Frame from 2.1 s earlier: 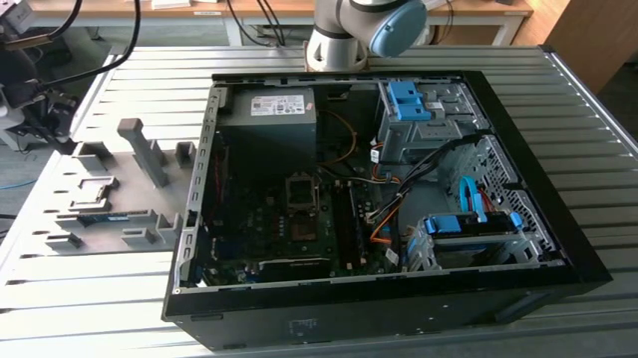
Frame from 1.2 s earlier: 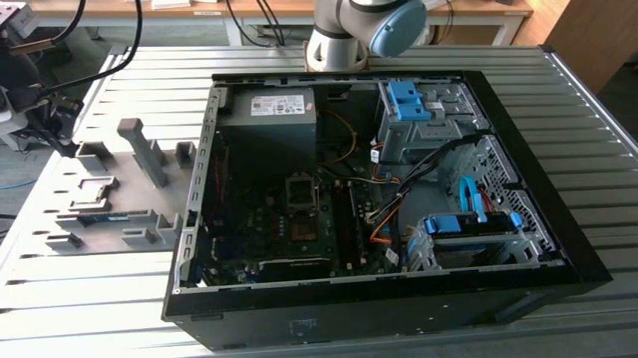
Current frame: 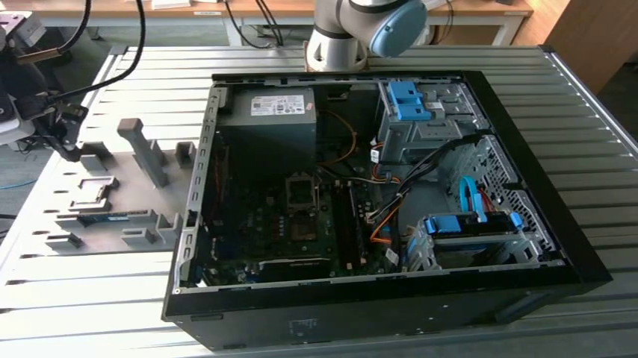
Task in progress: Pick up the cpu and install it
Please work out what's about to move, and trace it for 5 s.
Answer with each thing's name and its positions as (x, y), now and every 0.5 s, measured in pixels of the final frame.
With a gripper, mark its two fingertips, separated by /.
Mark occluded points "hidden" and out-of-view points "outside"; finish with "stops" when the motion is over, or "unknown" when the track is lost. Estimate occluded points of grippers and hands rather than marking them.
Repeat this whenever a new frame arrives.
gripper: (79, 162)/(79, 162) (81, 164)/(81, 164) (83, 167)/(83, 167) (85, 168)/(84, 168) (85, 169)/(85, 169) (86, 170)/(86, 170) (87, 171)/(87, 171) stops

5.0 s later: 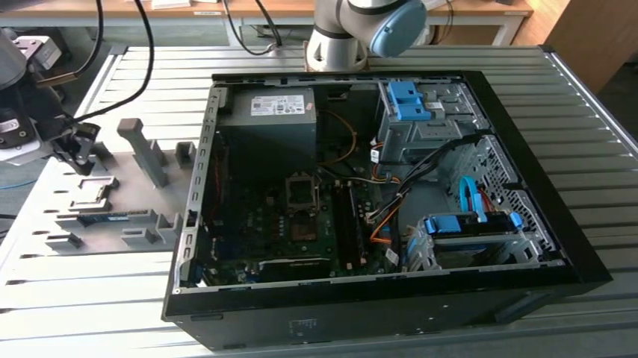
gripper: (90, 174)/(90, 174) (91, 175)/(91, 175) (91, 176)/(91, 176) (92, 176)/(92, 176) (92, 176)/(92, 176) (94, 176)/(90, 176) (100, 176)/(84, 176) (104, 175)/(78, 176) stops

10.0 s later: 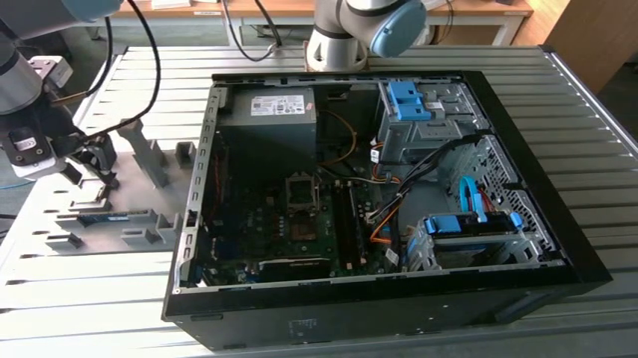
gripper: (113, 184)/(83, 184) (111, 186)/(82, 186) (110, 188)/(81, 189) (110, 189)/(80, 191) (110, 190)/(80, 192) (110, 191)/(80, 193) (111, 192)/(81, 194) stops

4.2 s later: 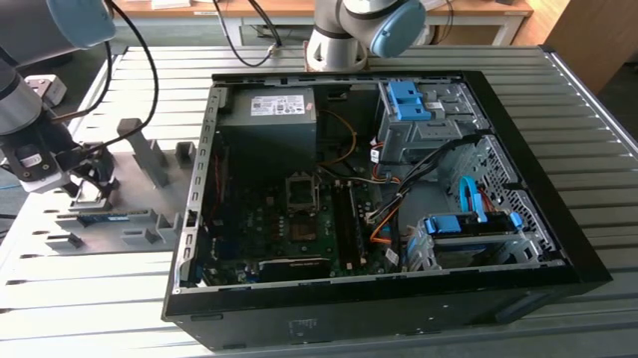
square silver CPU chip: (91, 192) (91, 192) (91, 192) (91, 192) (91, 192) (91, 192) (91, 192) (91, 192) (88, 190) (84, 186) (80, 182)
gripper: (110, 194)/(81, 196) (110, 196)/(80, 198) (110, 196)/(80, 199) (110, 196)/(80, 199) (110, 196)/(80, 199) (107, 197)/(84, 199) (107, 197)/(84, 199) (107, 197)/(84, 199) (106, 195)/(83, 197) (101, 190)/(78, 192) (98, 187)/(74, 188)

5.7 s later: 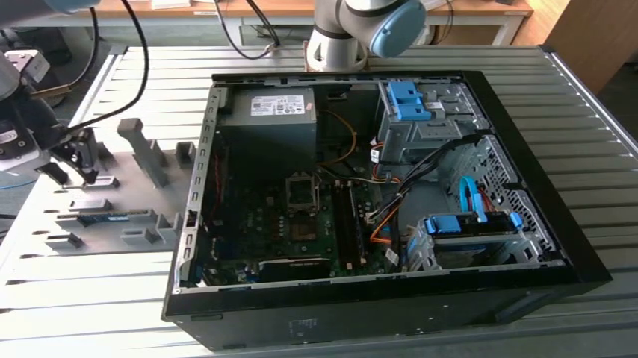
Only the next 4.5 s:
square silver CPU chip: (76, 179) (74, 177) (72, 174) (69, 172) (67, 170) (65, 168) (63, 166) (61, 164) (58, 162) (57, 160)
gripper: (94, 183)/(70, 184) (93, 181)/(68, 183) (91, 179)/(66, 180) (89, 177)/(64, 179) (87, 174)/(62, 176) (85, 173)/(60, 175) (83, 171)/(58, 172) (82, 168)/(56, 170) (79, 166)/(53, 168) (77, 163)/(51, 165)

